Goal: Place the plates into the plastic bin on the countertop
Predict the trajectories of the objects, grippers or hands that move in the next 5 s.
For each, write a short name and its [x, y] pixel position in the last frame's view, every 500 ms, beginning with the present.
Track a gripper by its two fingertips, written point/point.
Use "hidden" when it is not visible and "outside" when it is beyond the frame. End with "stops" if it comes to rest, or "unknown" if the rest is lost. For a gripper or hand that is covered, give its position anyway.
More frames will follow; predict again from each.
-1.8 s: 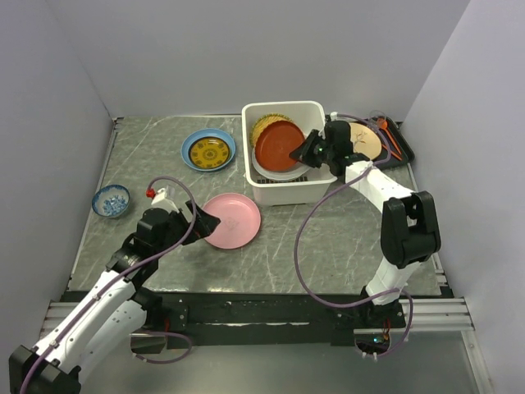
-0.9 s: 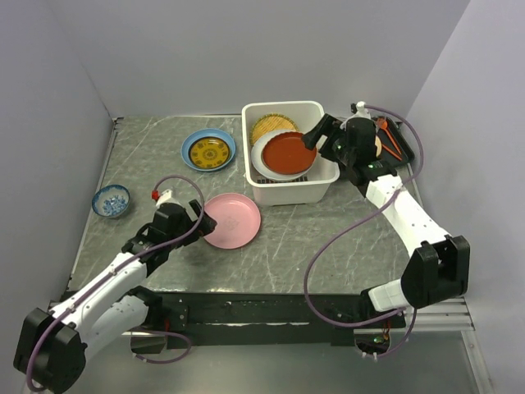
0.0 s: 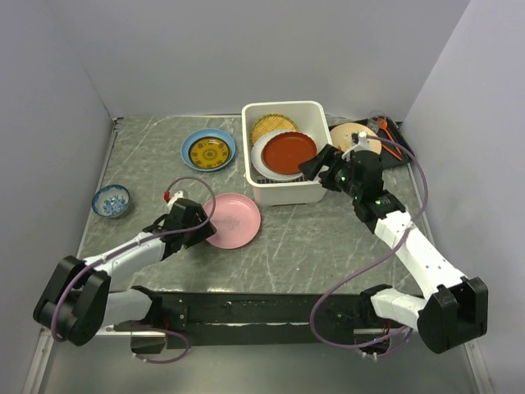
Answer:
pink plate: [231, 221] [235, 222] [229, 218] [231, 214] [238, 212] [240, 210] [242, 210] [242, 210] [248, 202] [256, 187] [269, 160]
robot's left gripper: [200, 237]/[215, 229] [209, 231]/[209, 231] [202, 227]/[202, 227] [201, 222]/[202, 222] [211, 216]/[211, 216] [210, 214]/[210, 214] [212, 215]/[212, 215] [203, 212]/[221, 206] [197, 209]/[217, 202] [193, 207]/[213, 201] [190, 210]/[210, 204]
robot's right gripper: [300, 165]/[319, 173] [304, 168]/[322, 175] [297, 169]/[315, 176] [288, 173]/[305, 178] [275, 182]/[291, 186] [259, 193]/[273, 196] [260, 195]/[264, 196] [264, 198]/[264, 198] [264, 198]/[266, 198] [279, 178]/[281, 179] [293, 154]/[294, 155]

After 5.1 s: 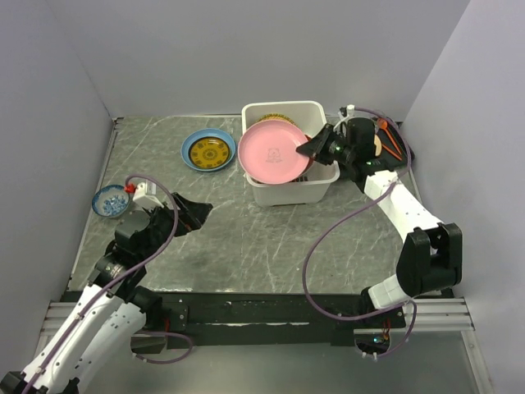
pink plate: [274, 152] [282, 145] [284, 145] [286, 147] stops
yellow patterned plate: [209, 153] [209, 153] [209, 153] [209, 153] [209, 153] [209, 153] [210, 153] [211, 152] [210, 152] [211, 164] [208, 196]
light blue plate: [208, 149] [208, 149] [208, 149] [208, 149] [208, 149] [208, 149] [208, 149] [209, 149] [211, 149] [212, 162] [209, 192]
robot's left gripper: [190, 210]/[211, 204] [197, 210]/[218, 204] [197, 210]/[217, 204] [198, 211]/[218, 205] [199, 211]/[220, 204] [197, 193]/[219, 180] [196, 173]/[215, 158] [195, 173]/[211, 161] [194, 166]/[200, 162] [194, 179]/[200, 175] [190, 216]/[199, 210]
robot's right gripper: [298, 149]/[300, 150] [307, 143]/[308, 144] [309, 146]/[310, 146] [306, 143]/[315, 149] [312, 127]/[330, 138] [312, 149]/[329, 157] [312, 170]/[329, 177] [310, 175]/[327, 182] [308, 178]/[325, 184] stops

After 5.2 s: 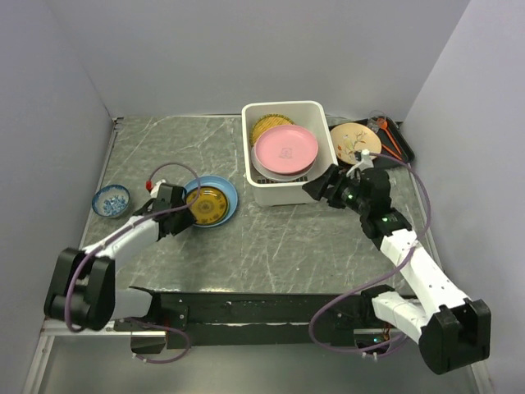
yellow patterned plate: [207, 205] [206, 205] [205, 205] [207, 205] [210, 193] [211, 194] [209, 197] [212, 196] [212, 194] [209, 190] [206, 190]
robot's left gripper: [184, 226]/[193, 220] [177, 217]/[192, 206] [183, 196]/[193, 190] [181, 199]/[191, 194] [190, 196]/[190, 196] [191, 199]/[191, 199] [187, 192]/[187, 192] [186, 210]/[196, 205] [195, 200]/[195, 200] [187, 189]/[187, 189] [185, 195]/[185, 195]
robot's right gripper: [303, 186]/[320, 191] [255, 205]/[273, 206] [231, 202]/[248, 201] [228, 203]/[246, 203] [225, 203]/[242, 203] [221, 201]/[237, 201] [217, 201]/[233, 202] [214, 206]/[227, 207] stops

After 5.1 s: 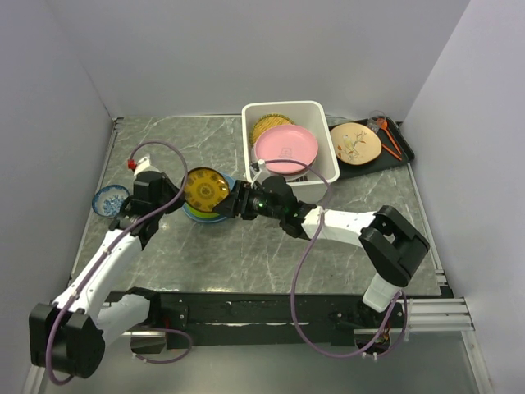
yellow patterned plate: [205, 190] [211, 193] [219, 199] [227, 202] [233, 201] [241, 189] [262, 158] [279, 143] [283, 150] [280, 151] [278, 152]
robot's left gripper: [184, 193]/[184, 193] [189, 196]/[189, 196] [195, 201]/[195, 201] [204, 204]/[204, 204] [197, 206]/[213, 200] [186, 205]/[206, 197] [190, 205]/[209, 198] [193, 208]/[212, 200] [188, 212]/[208, 201] [183, 205]/[205, 192] [183, 200]/[205, 190]
robot's right gripper: [215, 208]/[228, 210] [229, 213]/[242, 217] [233, 212]/[245, 217] [236, 209]/[237, 209] [243, 208]/[244, 208] [247, 207]/[248, 208] [274, 161]/[275, 162] [287, 153]/[289, 154] [288, 153]/[296, 159] [298, 138]/[315, 148] [299, 156]/[315, 165]

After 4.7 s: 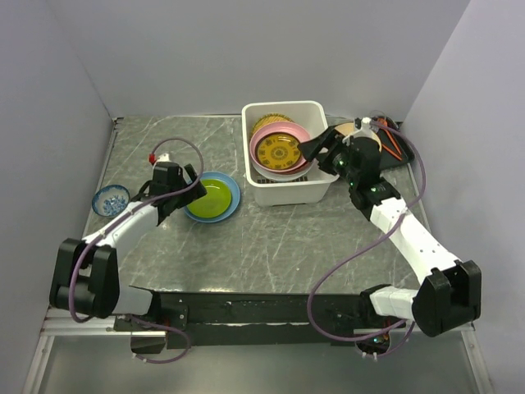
lime green plate: [209, 199] [209, 199] [219, 196] [224, 197] [219, 188] [217, 179] [228, 182] [234, 185] [236, 187] [242, 186] [246, 177]
robot's left gripper: [182, 201]/[205, 189] [183, 202]/[206, 191] [196, 204]/[208, 198] [203, 201]/[203, 201] [199, 191]/[199, 191] [194, 183]/[194, 183] [203, 184]/[203, 184] [211, 184]/[211, 184] [209, 185]/[210, 185] [203, 184]/[221, 180] [195, 183]/[215, 179]
robot's right gripper: [300, 145]/[316, 154] [297, 158]/[313, 166] [298, 161]/[313, 169] [296, 161]/[311, 168] [289, 167]/[304, 174] [264, 180]/[278, 185] [254, 179]/[267, 184] [249, 183]/[254, 185] [248, 184]/[249, 184] [255, 184]/[256, 185] [260, 176]/[261, 176]

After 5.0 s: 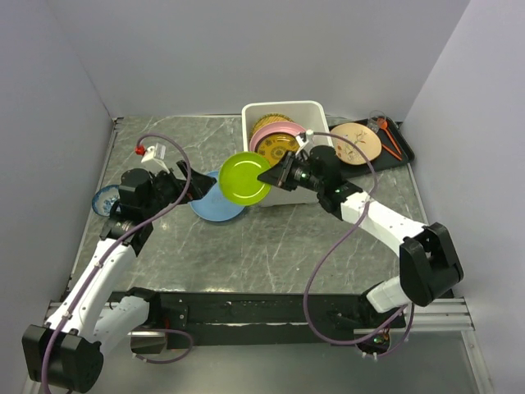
lime green plate: [245, 178] [274, 146] [275, 150] [281, 148] stops
light blue plate: [219, 196] [219, 196] [219, 196] [219, 196] [219, 196] [219, 196] [219, 196] [219, 196] [223, 193] [220, 195] [212, 187]
robot's left gripper: [195, 183]/[215, 179] [198, 187]/[218, 182] [197, 188]/[217, 182] [199, 193]/[218, 186] [197, 197]/[217, 189] [185, 208]/[206, 196] [187, 221]/[207, 206] [192, 218]/[209, 204] [200, 202]/[200, 202] [196, 204]/[196, 204] [182, 199]/[182, 199]
robot's right gripper: [260, 176]/[260, 177] [287, 146]/[288, 147] [288, 151]/[289, 152] [291, 146]/[299, 151] [303, 134]/[322, 144] [284, 135]/[303, 144] [283, 162]/[303, 168] [289, 168]/[310, 174] [282, 173]/[302, 179] [290, 175]/[310, 180] [267, 184]/[286, 188]

